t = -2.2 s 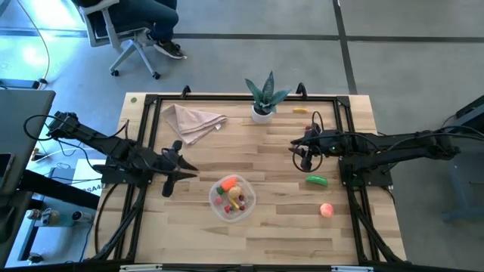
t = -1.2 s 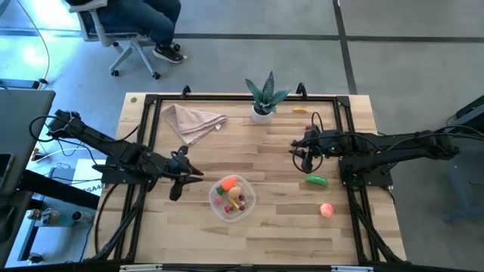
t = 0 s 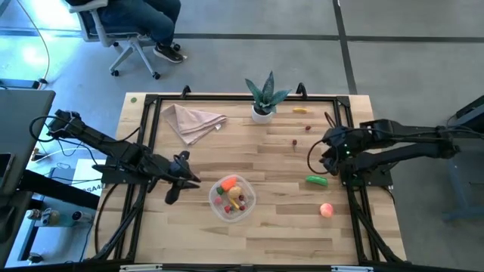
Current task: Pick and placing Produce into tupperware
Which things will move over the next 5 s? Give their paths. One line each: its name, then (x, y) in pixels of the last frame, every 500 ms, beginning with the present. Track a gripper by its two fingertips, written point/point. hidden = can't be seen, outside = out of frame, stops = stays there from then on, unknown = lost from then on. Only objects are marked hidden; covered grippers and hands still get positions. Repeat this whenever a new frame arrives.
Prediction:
clear plastic container of toy produce: (232, 198) (232, 198) (233, 198) (234, 198) (236, 198) (244, 195) (249, 193) stops
robot's left gripper: (201, 183)/(200, 188) (202, 179)/(201, 184) (199, 187)/(199, 191) (202, 202)/(202, 206) (213, 208)/(213, 212) (222, 196)/(222, 200) (223, 186)/(223, 190) (220, 172)/(220, 176) (201, 166)/(199, 171) stops
robot's right gripper: (321, 162)/(323, 157) (326, 167)/(330, 162) (323, 167)/(327, 162) (323, 166)/(327, 160) (322, 165)/(326, 160) (322, 164)/(325, 159) (321, 163)/(325, 158) (321, 163)/(325, 157) (321, 163)/(324, 157) (323, 173)/(327, 166) (319, 178)/(324, 170)

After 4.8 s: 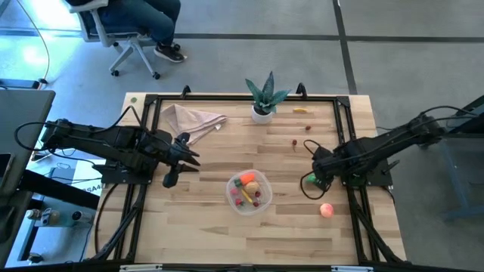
robot's right gripper: (321, 176)/(326, 169) (315, 183)/(320, 174) stops

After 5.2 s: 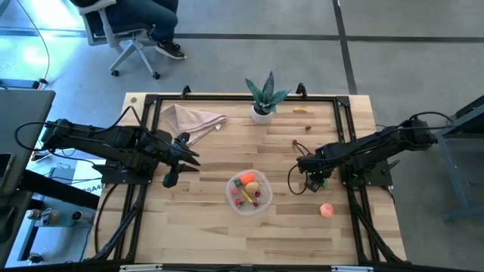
green toy cucumber: (317, 180) (313, 179) (304, 175) (272, 170) (246, 187) (247, 196) stops
robot's right gripper: (316, 181)/(320, 176) (312, 179)/(315, 175) (302, 179)/(305, 175) (271, 174)/(271, 167) (251, 192)/(250, 186) (251, 198)/(250, 192) (250, 199)/(250, 193) (250, 201)/(249, 193) (250, 200)/(249, 192) (268, 179)/(269, 170) (309, 193)/(313, 187)

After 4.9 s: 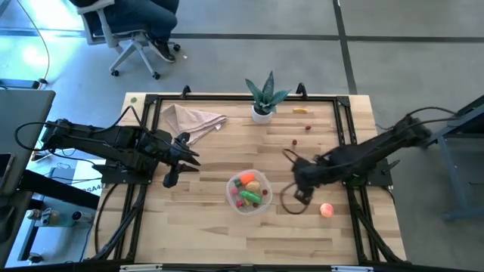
robot's right gripper: (301, 189)/(304, 182) (328, 201)/(335, 197) (329, 201)/(336, 197) (327, 207)/(336, 203) (326, 209)/(338, 205) (324, 211)/(336, 208) (322, 212)/(334, 209) stops

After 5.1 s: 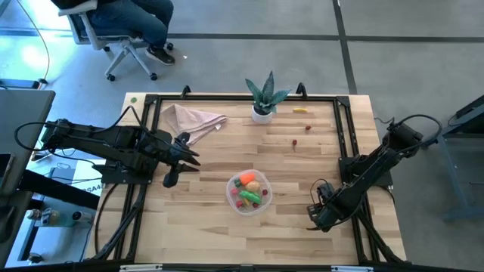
pink toy peach: hidden hidden hidden hidden hidden hidden (273, 176) (259, 184) (257, 191) stops
robot's right gripper: (321, 212)/(332, 209) (321, 212)/(332, 209) (321, 212)/(332, 209) (321, 212)/(331, 208) (320, 212)/(330, 208) (305, 209)/(314, 204) (274, 185)/(279, 176) (256, 191)/(260, 181) (256, 197)/(258, 187) stops

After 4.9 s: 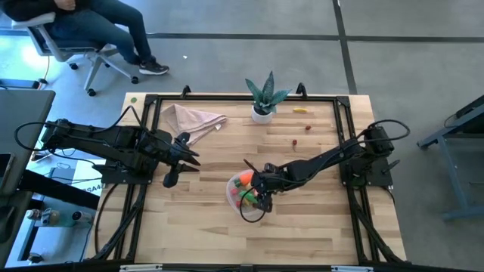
robot's right gripper: (255, 198)/(257, 185) (253, 198)/(255, 185) (255, 189)/(257, 175) (279, 151)/(288, 139) (304, 125)/(316, 117) (297, 135)/(308, 132) (300, 128)/(312, 126) (303, 128)/(314, 127) (305, 130)/(313, 122) (305, 133)/(310, 124) (307, 133)/(312, 124)

